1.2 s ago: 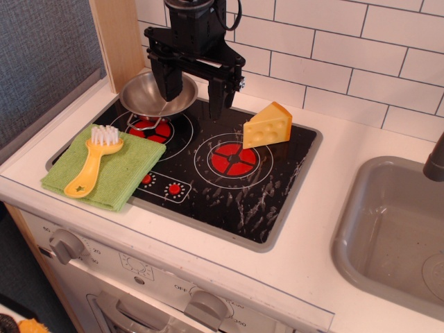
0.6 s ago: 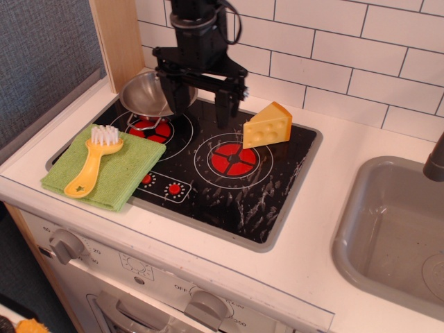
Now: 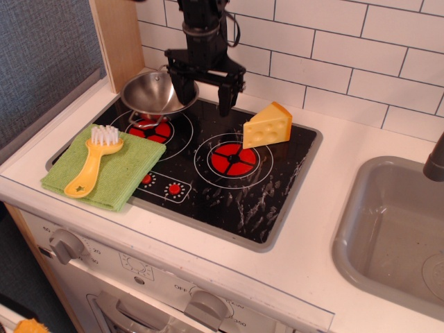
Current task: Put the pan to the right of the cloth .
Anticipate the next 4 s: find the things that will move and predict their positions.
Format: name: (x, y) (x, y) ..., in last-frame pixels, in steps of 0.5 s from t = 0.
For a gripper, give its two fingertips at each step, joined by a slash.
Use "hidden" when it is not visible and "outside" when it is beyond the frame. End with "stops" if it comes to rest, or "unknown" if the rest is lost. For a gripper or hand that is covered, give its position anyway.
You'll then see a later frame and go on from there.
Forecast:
small steel pan: (160, 96) (169, 92) (159, 90) (168, 87) (205, 120) (211, 159) (216, 184) (223, 188) (230, 190)
black robot gripper: (185, 103)/(225, 115) (184, 106)/(209, 116) (185, 95)/(195, 98) (195, 78)/(201, 78) (239, 118)/(245, 118) (243, 162)/(251, 166) (245, 186)/(257, 195) (231, 165)/(258, 182) (198, 118)/(246, 141)

